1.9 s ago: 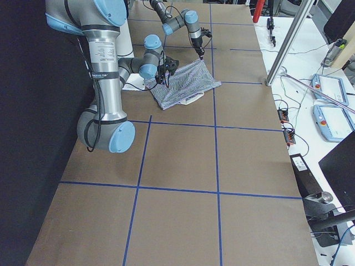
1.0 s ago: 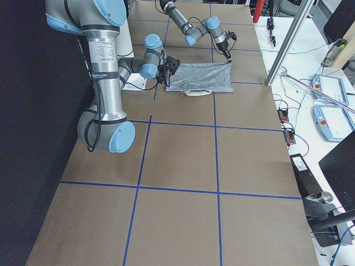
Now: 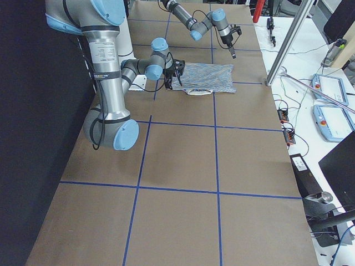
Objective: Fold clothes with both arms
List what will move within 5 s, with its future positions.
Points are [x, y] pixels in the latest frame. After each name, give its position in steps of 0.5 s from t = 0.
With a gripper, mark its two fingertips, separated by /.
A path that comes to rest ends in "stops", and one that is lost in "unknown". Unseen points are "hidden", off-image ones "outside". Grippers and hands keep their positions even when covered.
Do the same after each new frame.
robot's left gripper: [232, 54]/[234, 59] [223, 45]/[225, 50] stops
robot's right gripper: [175, 77]/[172, 88] [173, 75]/[173, 84] [170, 76]/[172, 83] [170, 79]/[173, 84] [171, 80]/[173, 84] [170, 82]/[172, 86] [171, 84]/[171, 84] [174, 85]/[174, 85] [172, 86]/[172, 86] [169, 89]/[169, 89] [172, 88]/[173, 92]

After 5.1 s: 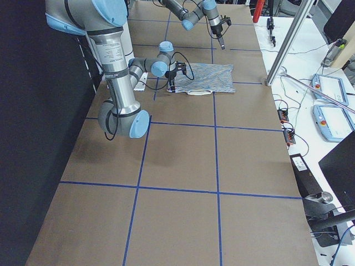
robot's right gripper: [173, 88]/[174, 92] [180, 83]/[183, 91] [180, 86]/[184, 93] [179, 88]/[182, 95] [179, 91]/[182, 98] [179, 96]/[183, 104] [195, 83]/[199, 89] [198, 84]/[203, 90] [196, 86]/[201, 92] [196, 88]/[200, 94] [198, 91]/[203, 96]

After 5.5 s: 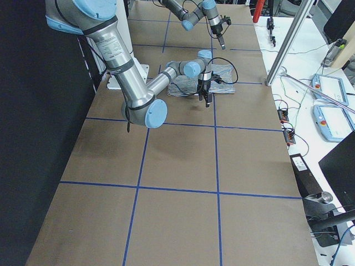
robot's left gripper: [222, 46]/[223, 50] [222, 46]/[224, 50] [221, 46]/[223, 50] [220, 46]/[222, 50] [220, 46]/[222, 50] [220, 46]/[222, 49] [205, 42]/[209, 46] [180, 53]/[186, 57] [170, 59]/[176, 64] stops
robot's right gripper: [201, 100]/[207, 107] [212, 90]/[218, 97] [222, 83]/[228, 89] [222, 87]/[227, 93] [223, 92]/[230, 98] [226, 93]/[233, 99] [212, 79]/[216, 87] [202, 80]/[201, 89] [197, 78]/[196, 88] stops

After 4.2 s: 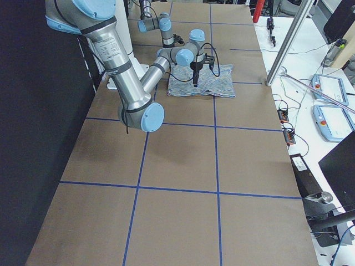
robot's right gripper: [197, 77]/[196, 87] [197, 76]/[195, 86] [196, 77]/[195, 87] [196, 77]/[195, 87] [188, 73]/[183, 82] [175, 73]/[166, 80] [173, 76]/[164, 82] [176, 78]/[166, 84] [175, 80]/[166, 86] [174, 82]/[168, 86] [172, 84]/[171, 84]

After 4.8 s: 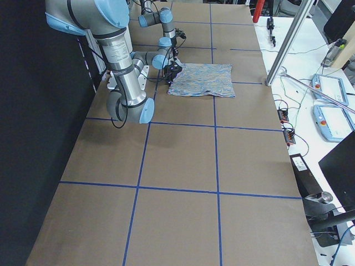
striped shirt: [201, 80] [198, 79] [194, 79] [192, 78] [191, 78] [195, 78] [201, 79] [207, 79] stops
robot's left gripper: [175, 61]/[175, 61] [175, 61]/[175, 61] [170, 62]/[170, 62] [162, 58]/[162, 59] [165, 59]/[165, 59] [173, 58]/[173, 58] [199, 52]/[199, 53] [213, 52]/[216, 55] [213, 50]/[218, 54] [216, 42]/[221, 46] [217, 38]/[221, 42]
robot's right gripper: [172, 84]/[170, 85] [172, 83]/[171, 83] [169, 81]/[169, 81] [162, 79]/[162, 79] [165, 76]/[165, 77] [173, 74]/[172, 74] [199, 72]/[198, 72] [221, 72]/[221, 75] [225, 67]/[223, 77] [223, 67]/[223, 76] [218, 76]/[222, 81]

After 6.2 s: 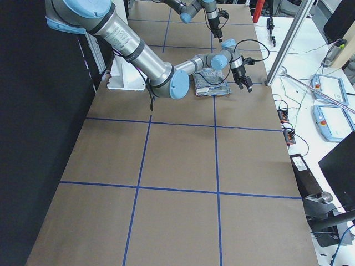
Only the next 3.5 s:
robot's left gripper: [216, 39]/[220, 44] [214, 51]/[219, 55] [209, 62]/[214, 66] [211, 67]/[216, 72] [213, 69]/[218, 73] [220, 67]/[224, 71] [226, 63]/[229, 68] [231, 47]/[234, 51]
robot's right gripper: [242, 89]/[250, 92] [243, 82]/[251, 89] [244, 83]/[252, 91] [245, 84]/[252, 92] [245, 86]/[253, 95] [244, 86]/[251, 95] [245, 88]/[252, 98] [249, 101]/[255, 113]

